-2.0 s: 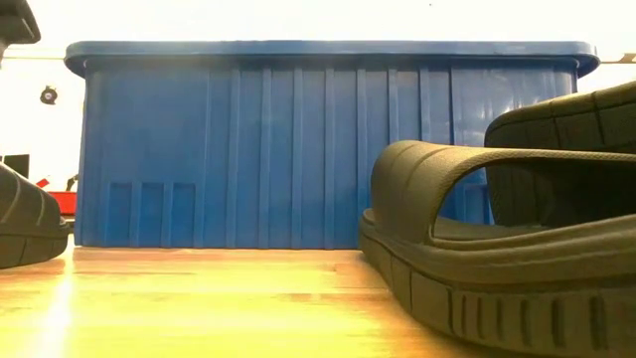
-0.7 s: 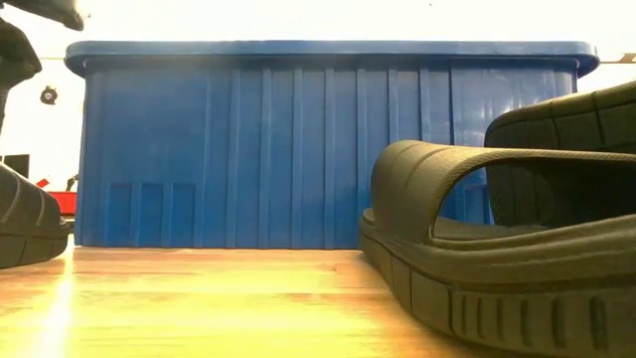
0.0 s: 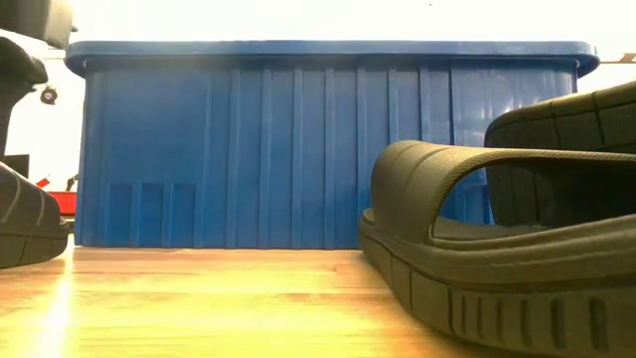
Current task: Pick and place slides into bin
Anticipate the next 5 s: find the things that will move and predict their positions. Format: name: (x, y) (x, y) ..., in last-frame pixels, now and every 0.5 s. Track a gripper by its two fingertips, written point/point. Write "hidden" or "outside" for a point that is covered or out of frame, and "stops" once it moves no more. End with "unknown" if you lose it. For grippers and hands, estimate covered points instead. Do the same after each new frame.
black slide sandal: (20, 217) (63, 138) (107, 59) hidden (340, 28) hidden hidden hidden hidden hidden hidden
left gripper: outside outside outside outside (336, 28)/(320, 30) (340, 80)/(325, 81) (343, 150)/(328, 150) (341, 183)/(326, 183) (348, 190)/(311, 190) (356, 187)/(300, 187) (360, 159)/(303, 159)

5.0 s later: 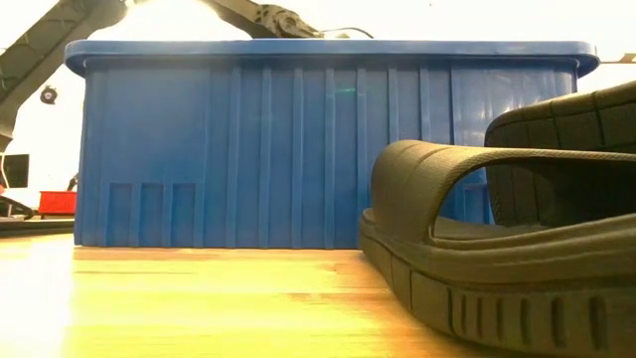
black slide sandal: (578, 164) (578, 164) (578, 164) (578, 164) (578, 164) (578, 164) (578, 164) (578, 164) (569, 126) (560, 88) hidden
left gripper: (360, 159)/(303, 159) (363, 109)/(306, 111) outside outside outside outside outside outside outside outside outside

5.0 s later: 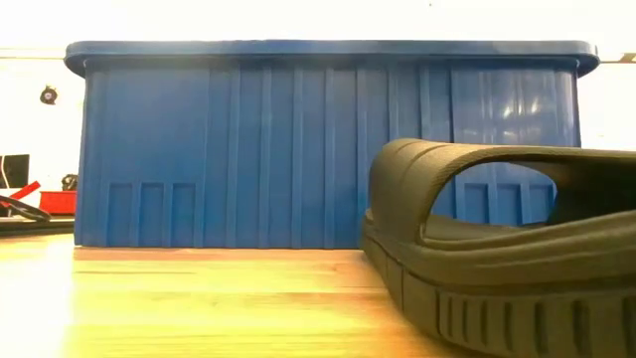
black slide sandal: hidden hidden hidden (425, 4) hidden hidden (352, 5) hidden hidden hidden hidden

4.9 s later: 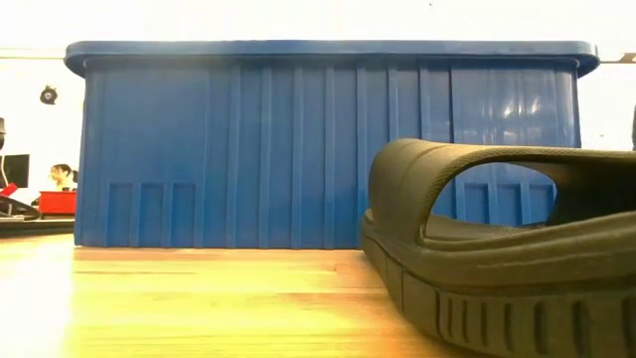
black slide sandal: hidden hidden hidden hidden hidden hidden (309, 20) (308, 20) (306, 20) (306, 20) (291, 26)
left gripper: outside outside outside outside outside outside (300, 20)/(280, 35) (298, 22)/(280, 35) (296, 25)/(279, 35) (293, 28)/(279, 34) (284, 34)/(270, 39)

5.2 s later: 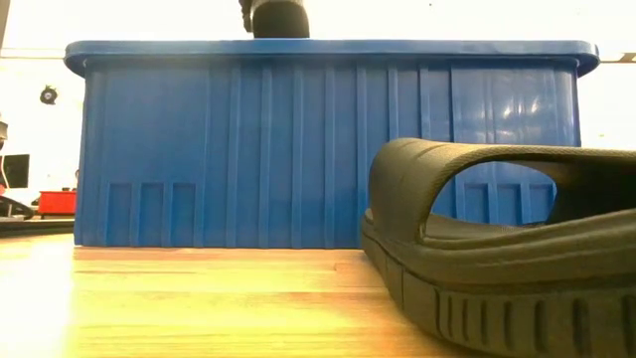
black slide sandal: (280, 30) (274, 42) hidden hidden hidden hidden hidden hidden hidden hidden hidden
left gripper: (278, 38)/(264, 42) (276, 66)/(262, 70) (252, 107)/(238, 111) (225, 146)/(210, 149) (215, 175)/(194, 177) (225, 183)/(181, 185) (232, 166)/(180, 169) outside outside outside outside

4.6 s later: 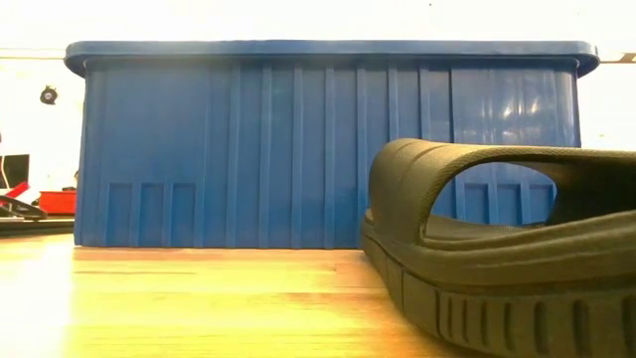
black slide sandal: (508, 250) (508, 250) (508, 250) (508, 251) (507, 254) (452, 178) (368, 46) hidden hidden hidden hidden
left gripper: outside outside outside (470, 72)/(429, 158) (463, 132)/(428, 166) outside outside outside outside outside outside

